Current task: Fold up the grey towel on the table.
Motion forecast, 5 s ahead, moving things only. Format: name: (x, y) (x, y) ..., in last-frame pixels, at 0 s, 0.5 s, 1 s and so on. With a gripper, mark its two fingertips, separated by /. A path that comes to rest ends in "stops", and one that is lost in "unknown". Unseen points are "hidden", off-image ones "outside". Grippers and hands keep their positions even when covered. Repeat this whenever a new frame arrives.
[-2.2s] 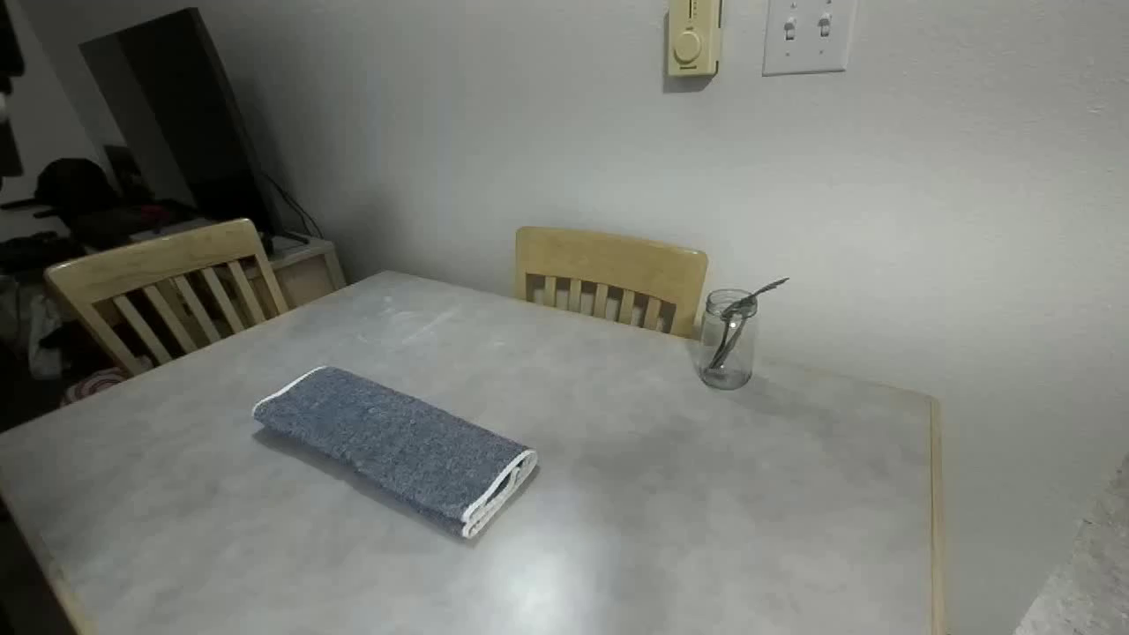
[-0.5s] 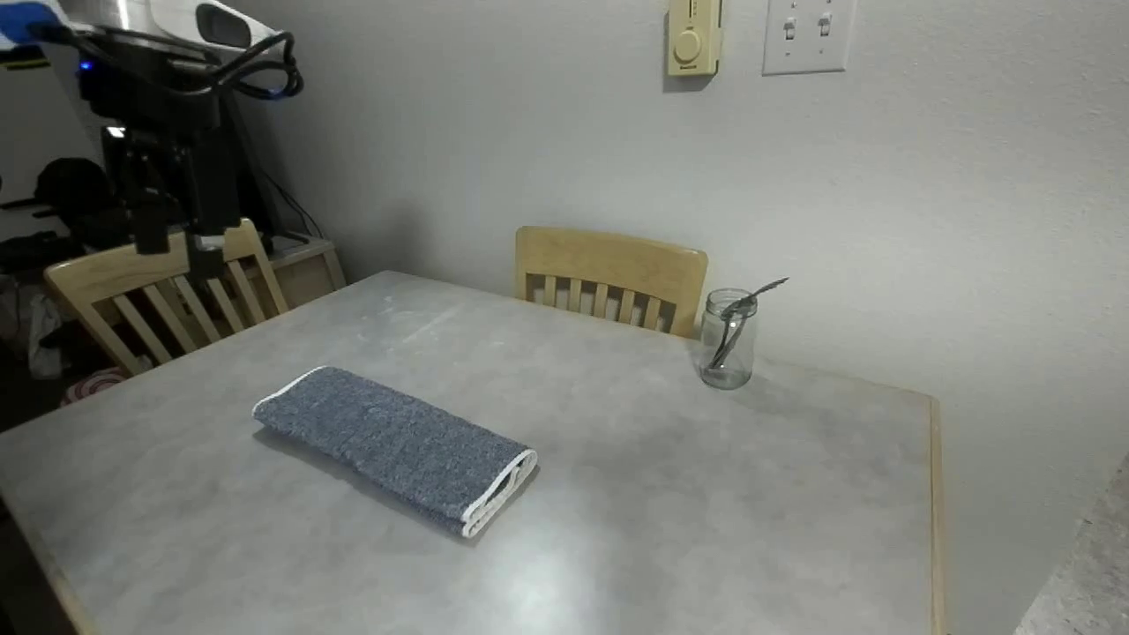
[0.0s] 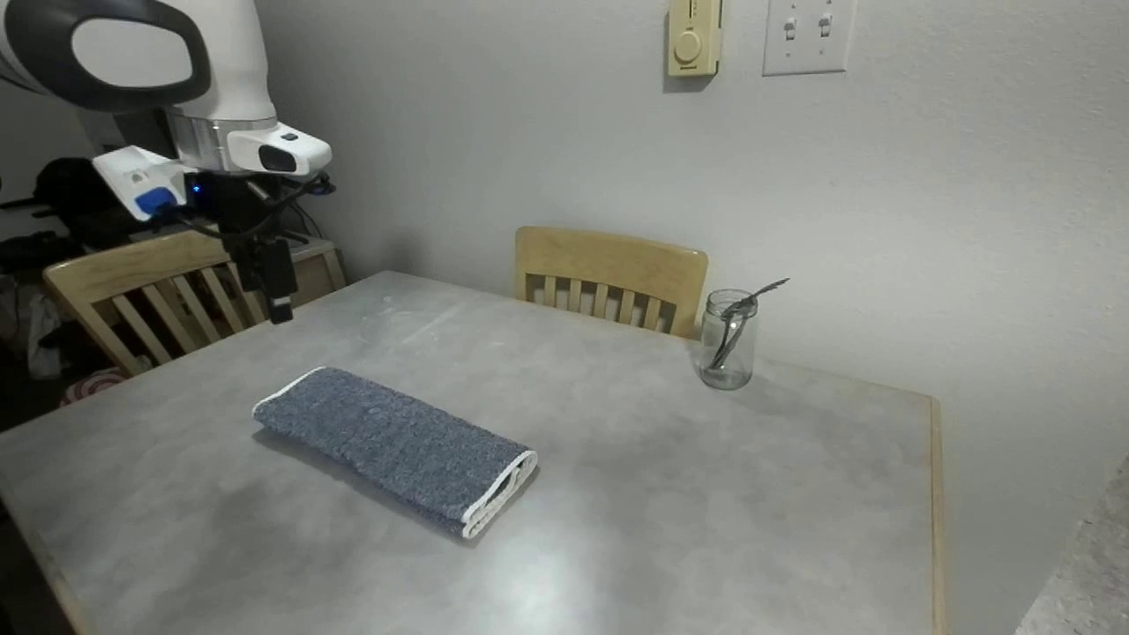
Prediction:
gripper: (285, 317)/(256, 290) (295, 324)/(269, 297) (309, 336)/(290, 327) (326, 361)/(298, 357) (316, 371)/(290, 365) (319, 383)/(292, 378) (328, 376)/(307, 371) (321, 382)/(313, 375) (330, 384)/(330, 376) (335, 385)/(338, 376) (337, 385)/(338, 379)

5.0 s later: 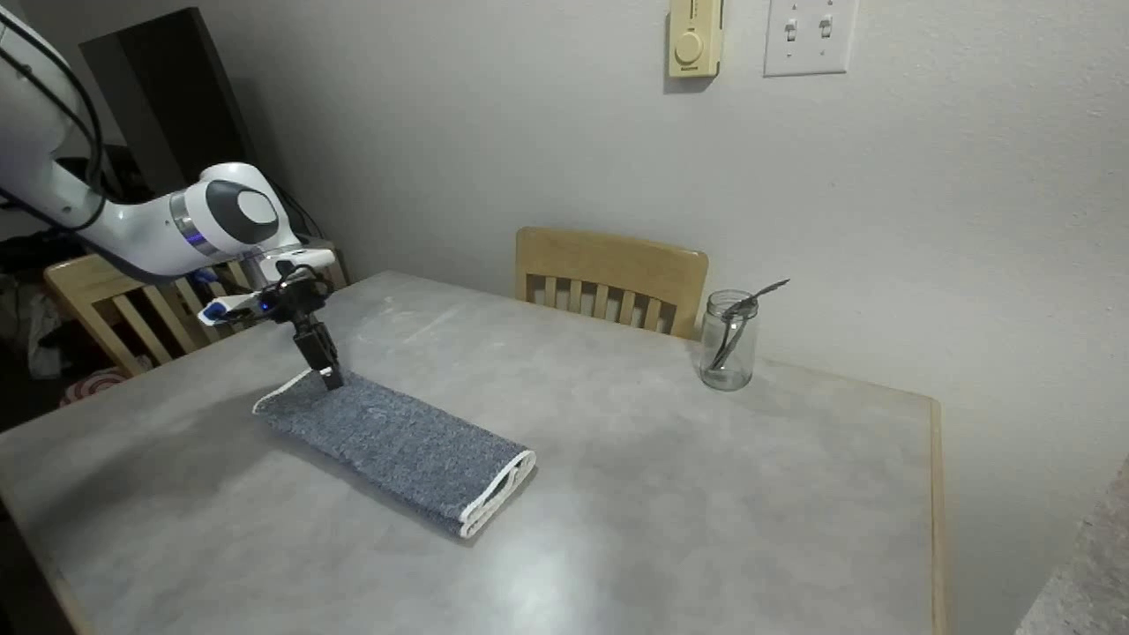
grey towel with white trim: (395, 446) (390, 441) (385, 434) (380, 427) (381, 424) (385, 427) (385, 427) (382, 424) (374, 405) (366, 399) (362, 403)
gripper: (337, 385)/(338, 379) (333, 383)/(333, 382) (329, 367)/(327, 366) (324, 346)/(320, 345) (329, 341)/(323, 341) (334, 348)/(327, 349) (331, 347)/(325, 347) (326, 351)/(320, 351) (326, 320)/(319, 320) (312, 299)/(305, 299) (317, 317)/(309, 316)

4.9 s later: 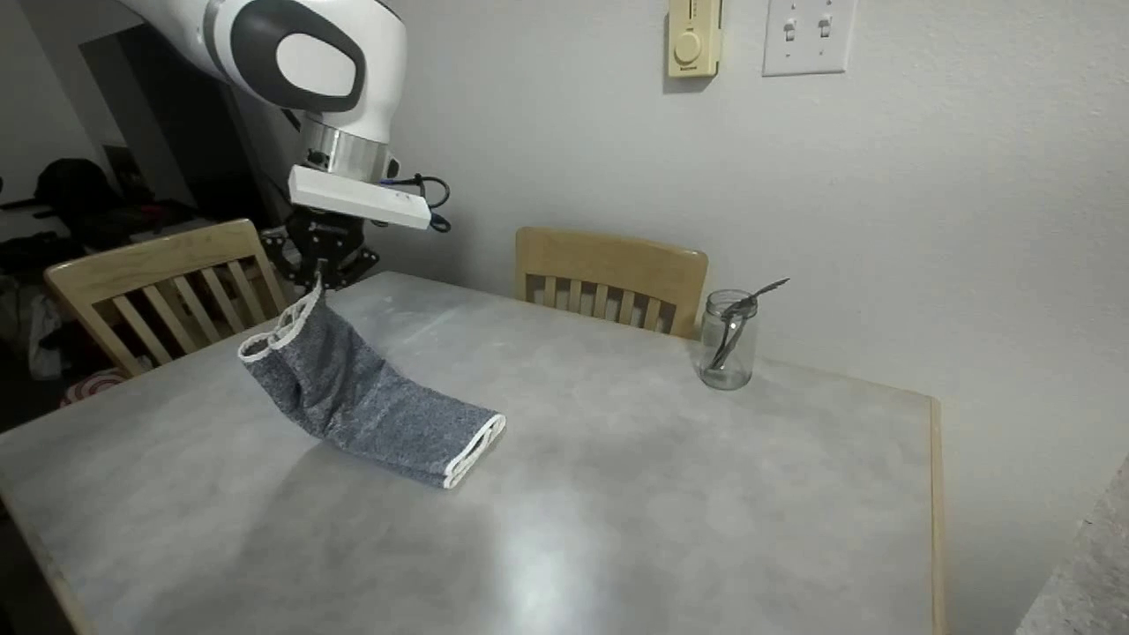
grey towel with white trim: (360, 399) (370, 416) (385, 427) (391, 427) (400, 425) (413, 428) (426, 430) (437, 433) (445, 435) (452, 434) (455, 432)
gripper: (316, 311)/(308, 311) (327, 337)/(319, 336) (347, 372)/(340, 370) (363, 363)/(356, 362) (378, 355)/(371, 354) (395, 356)/(389, 356) (430, 380)/(425, 381) (448, 393)/(444, 393) (462, 403)/(457, 403) (475, 398)/(471, 398) (477, 396)/(473, 397)

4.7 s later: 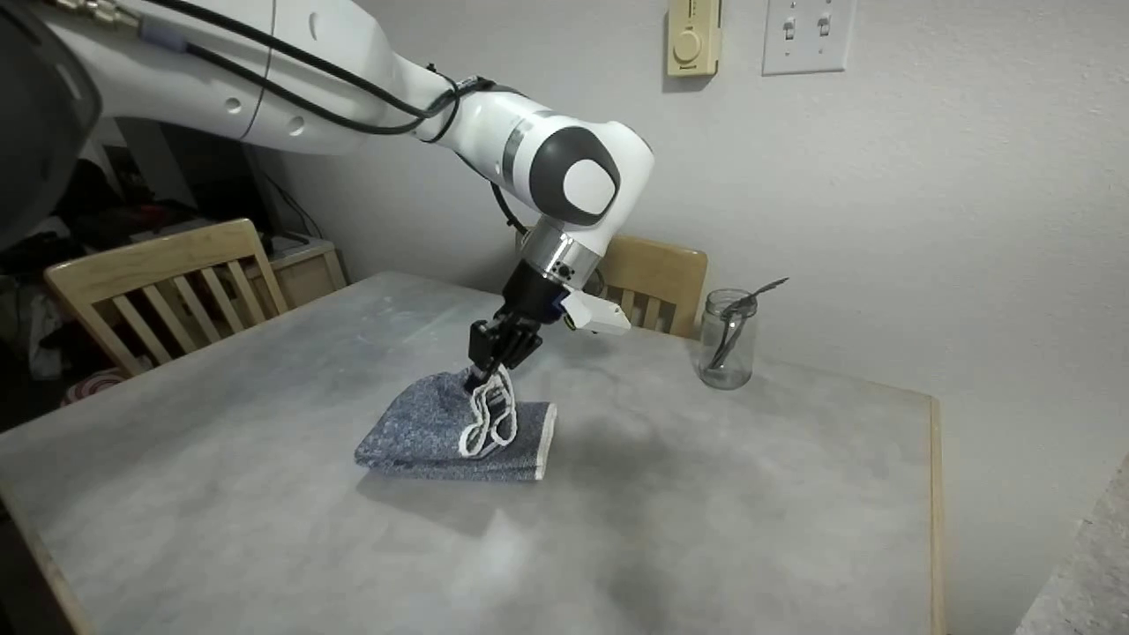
gripper: (477, 396)/(473, 397) (477, 395)/(472, 396) (503, 374)/(473, 377) (504, 328)/(452, 326) (491, 331)/(464, 330) (456, 332)/(453, 332) (458, 334)/(456, 334) (459, 334)/(454, 334) (475, 322)/(437, 323) (449, 309)/(395, 316) (424, 335)/(398, 338)

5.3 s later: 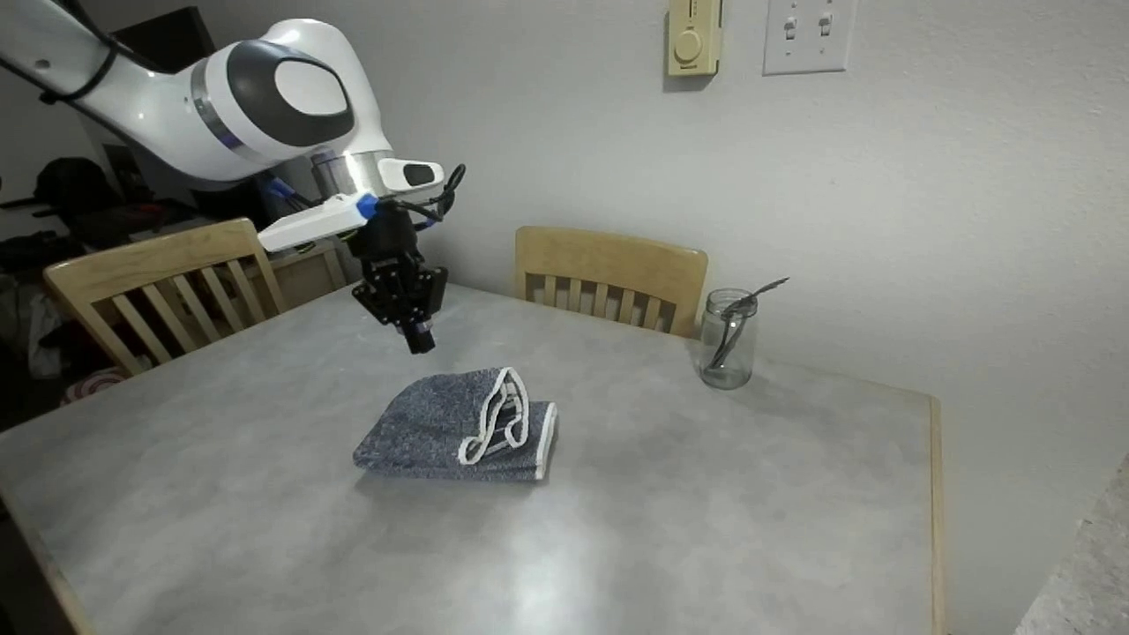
gripper: (429, 349)/(420, 350) (452, 380)/(452, 380) (482, 382)/(481, 382) (496, 393)/(496, 393) (511, 399)/(510, 399) (519, 410)/(518, 410) (522, 398)/(522, 398) (509, 339)/(509, 339) (488, 306)/(488, 306) (476, 299)/(476, 299) (482, 290)/(461, 295)

